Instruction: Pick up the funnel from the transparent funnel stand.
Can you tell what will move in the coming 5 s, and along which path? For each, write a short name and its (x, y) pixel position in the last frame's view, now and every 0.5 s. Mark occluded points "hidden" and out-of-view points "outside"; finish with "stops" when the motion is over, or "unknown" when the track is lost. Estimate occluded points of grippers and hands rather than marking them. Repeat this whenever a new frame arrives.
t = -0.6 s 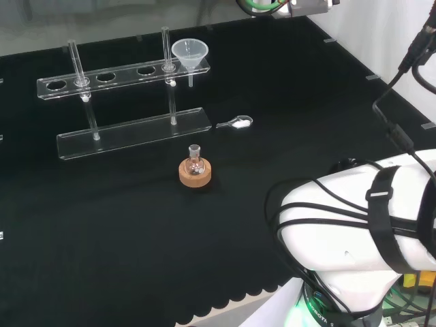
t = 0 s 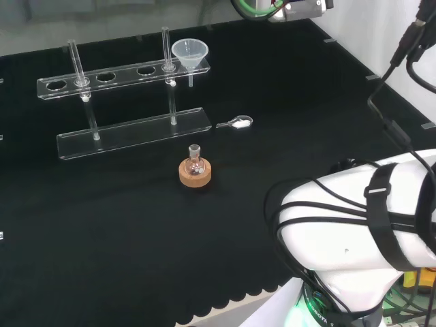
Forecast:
robot's hand: outside outside outside outside outside (195, 13) (188, 28) (186, 40) (184, 46) (185, 49) (185, 54)

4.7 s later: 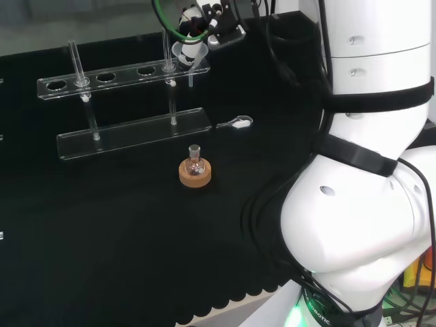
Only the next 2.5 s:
translucent plastic funnel: (190, 55) (190, 49) (191, 42) (191, 36) (193, 19) (200, 17)
robot's hand: (184, 51) (185, 54) (197, 56) (196, 37) (192, 18) (200, 15)

